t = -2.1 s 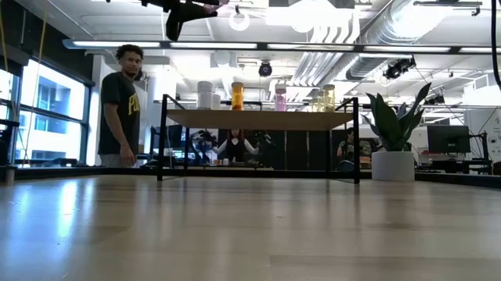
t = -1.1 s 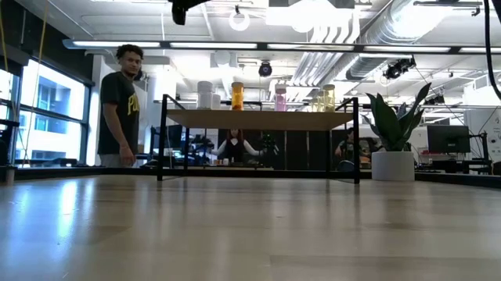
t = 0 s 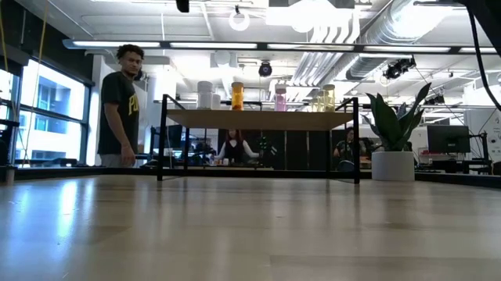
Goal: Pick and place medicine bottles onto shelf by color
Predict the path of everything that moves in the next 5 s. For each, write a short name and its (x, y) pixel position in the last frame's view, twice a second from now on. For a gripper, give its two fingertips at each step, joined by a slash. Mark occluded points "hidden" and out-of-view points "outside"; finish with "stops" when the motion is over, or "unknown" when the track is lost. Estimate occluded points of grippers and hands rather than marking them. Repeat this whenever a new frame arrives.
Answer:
pink medicine bottle: hidden hidden hidden hidden hidden hidden hidden (301, 15) (298, 44) (291, 60) (283, 76)
robot's right gripper: outside outside outside outside outside outside outside (293, 4)/(294, 10) (291, 36)/(293, 42) (276, 51)/(279, 56) (273, 67)/(277, 71)

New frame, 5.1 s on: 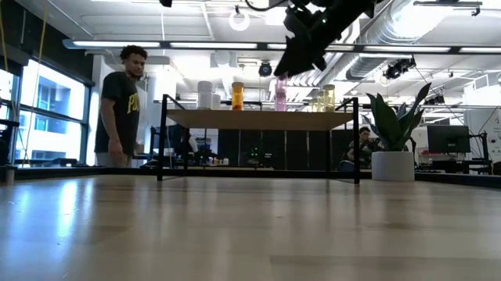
pink medicine bottle: (282, 80) (281, 91) (282, 96) stops
robot's left gripper: outside outside outside outside outside outside outside outside outside (170, 2)/outside (149, 29)/(141, 9)
robot's right gripper: (275, 75)/(278, 78) (274, 86)/(278, 88) (274, 92)/(278, 93) (275, 92)/(279, 94) (276, 93)/(281, 95) (274, 88)/(280, 90) (275, 81)/(280, 83) (271, 57)/(277, 60) (265, 16)/(272, 22) (262, 6)/(268, 14) outside/(265, 1)

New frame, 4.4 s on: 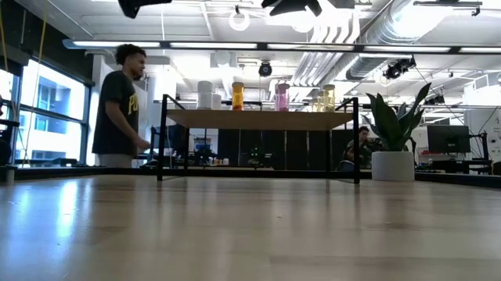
robot's left gripper: outside (153, 25)/(146, 5) (129, 36)/(117, 14) (133, 65)/(120, 45) (134, 73)/(123, 53) stops
robot's right gripper: (262, 7)/(269, 15) outside/(266, 5) outside outside outside (376, 24)/(373, 36) (388, 57)/(384, 69) (384, 74)/(382, 84) stops

